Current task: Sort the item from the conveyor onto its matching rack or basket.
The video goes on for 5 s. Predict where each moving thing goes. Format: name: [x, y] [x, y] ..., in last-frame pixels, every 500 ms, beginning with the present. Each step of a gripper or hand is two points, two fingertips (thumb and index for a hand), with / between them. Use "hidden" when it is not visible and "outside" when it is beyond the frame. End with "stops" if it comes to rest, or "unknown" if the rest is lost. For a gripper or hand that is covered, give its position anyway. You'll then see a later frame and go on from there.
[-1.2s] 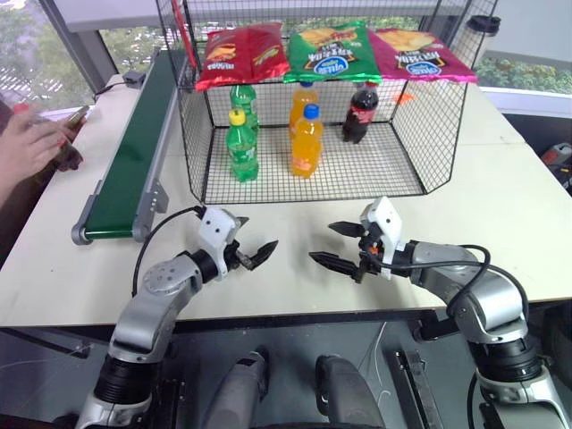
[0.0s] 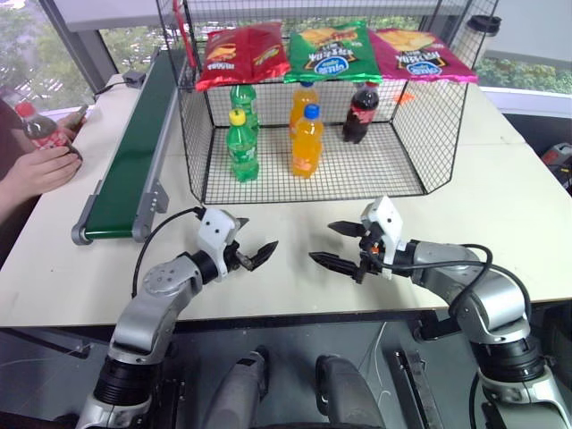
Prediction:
cola bottle with red cap: [50, 139] [111, 83] [156, 48] [148, 66] [139, 84] [129, 105] [116, 136] [103, 167] [112, 185] [199, 201] [273, 213]
left gripper: [249, 219]/[278, 240] [249, 219]/[278, 240] [237, 217]/[267, 237] [175, 209]/[212, 221] [113, 201]/[157, 204] [75, 197]/[124, 194] [78, 196]/[128, 192] [80, 195]/[132, 190] [100, 194]/[151, 193] [195, 202]/[227, 220] [274, 209]/[291, 243]
right gripper: [327, 225]/[308, 254] [328, 225]/[309, 254] [324, 221]/[306, 252] [310, 211]/[293, 246] [295, 201]/[280, 240] [288, 197]/[274, 236] [290, 197]/[276, 235] [293, 197]/[278, 235] [295, 193]/[279, 230] [294, 175]/[274, 214] [292, 161]/[270, 202]
hand on the right: [49, 143]/[70, 148] [110, 84]/[129, 87] [156, 42]/[174, 43] outside outside outside outside outside outside outside outside

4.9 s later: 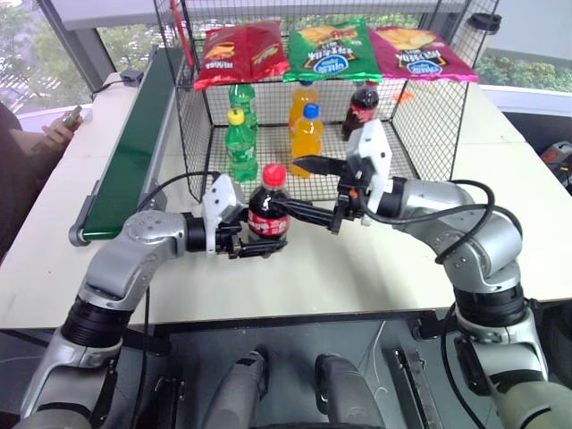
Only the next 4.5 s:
cola bottle with red cap: [269, 213] [288, 214] [289, 208] [288, 211] [304, 196] [344, 163] [372, 152] [371, 147] stops
left gripper: [271, 208]/[288, 242] [288, 211]/[306, 245] [288, 204]/[307, 238] [282, 198]/[306, 238] [260, 195]/[285, 228] [231, 189]/[261, 210] [229, 189]/[262, 206] [230, 189]/[263, 206] [232, 193]/[265, 210] [241, 198]/[273, 214]
right gripper: [292, 161]/[271, 201] [289, 162]/[266, 206] [286, 165]/[273, 187] [285, 169]/[273, 189] [301, 160]/[290, 175] [342, 133]/[333, 142] [373, 123]/[363, 130] [374, 120]/[359, 128] [381, 133]/[357, 149] [387, 181]/[360, 205]

